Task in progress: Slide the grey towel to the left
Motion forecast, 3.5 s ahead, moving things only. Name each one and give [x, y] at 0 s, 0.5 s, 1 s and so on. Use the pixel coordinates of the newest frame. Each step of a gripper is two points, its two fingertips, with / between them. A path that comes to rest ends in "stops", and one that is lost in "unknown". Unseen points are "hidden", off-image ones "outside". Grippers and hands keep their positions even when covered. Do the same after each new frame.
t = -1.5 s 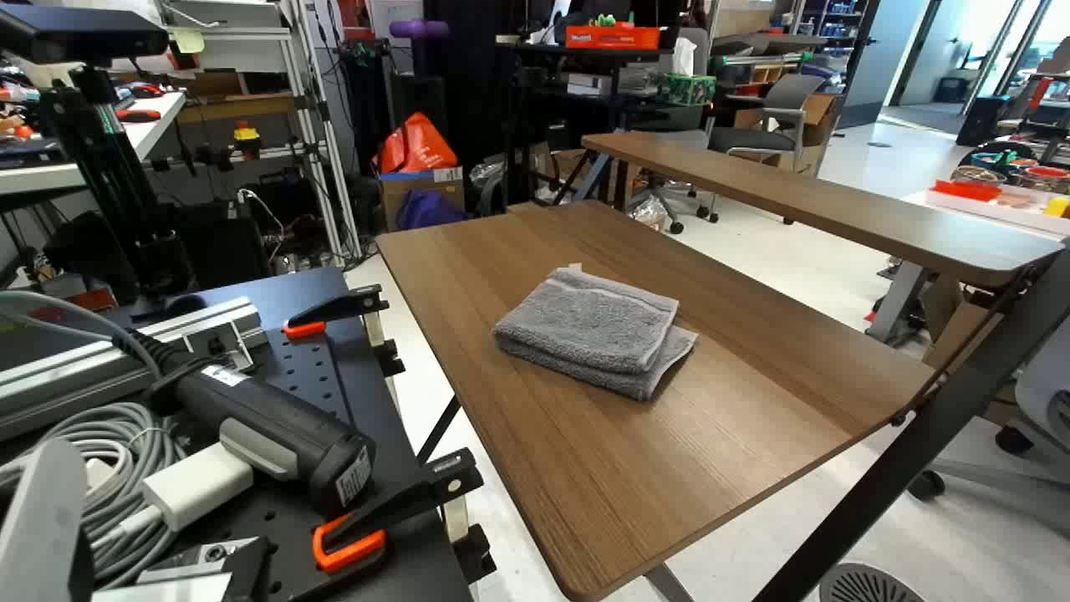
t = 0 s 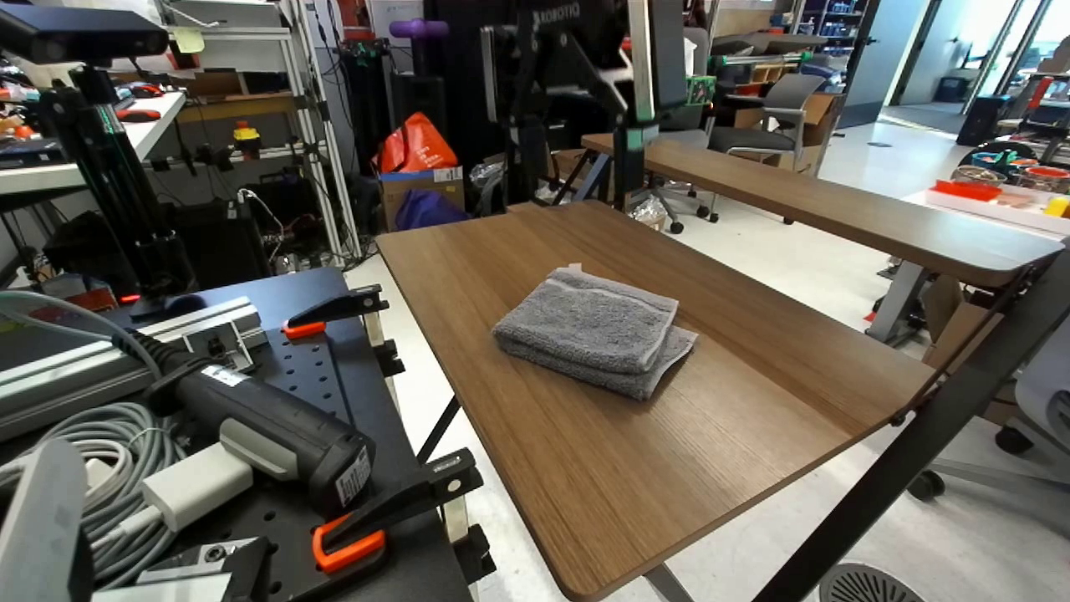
folded grey towel: [594, 333] [594, 333] [594, 333] [594, 333] [594, 333] [596, 319] [582, 287] [563, 258]
gripper: [628, 191]/[541, 180] [623, 234]/[545, 214] [613, 248]/[541, 225] [617, 278]/[554, 252] [610, 309]/[554, 279] [613, 322]/[560, 293] [598, 286]/[548, 263] [576, 263]/[528, 245]

